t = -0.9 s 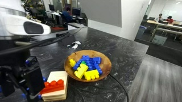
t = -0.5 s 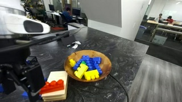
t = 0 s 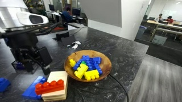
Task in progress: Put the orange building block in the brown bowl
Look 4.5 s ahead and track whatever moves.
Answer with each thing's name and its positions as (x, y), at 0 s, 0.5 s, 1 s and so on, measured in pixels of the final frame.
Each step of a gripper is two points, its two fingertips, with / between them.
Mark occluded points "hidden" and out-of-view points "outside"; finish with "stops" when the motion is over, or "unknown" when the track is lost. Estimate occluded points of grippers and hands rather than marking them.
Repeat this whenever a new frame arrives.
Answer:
orange building block: (50, 87) (50, 87) (50, 87) (50, 87) (50, 87) (51, 84) (62, 76) (77, 67) (90, 64) (97, 75)
black robot gripper: (47, 74)/(30, 71) (50, 73)/(37, 69) (47, 84)/(39, 77) (43, 96)/(40, 85) (44, 96)/(43, 89) (47, 90)/(45, 85) (59, 81)/(56, 77) (75, 71)/(72, 68) (87, 62)/(82, 60) (88, 57)/(78, 58)

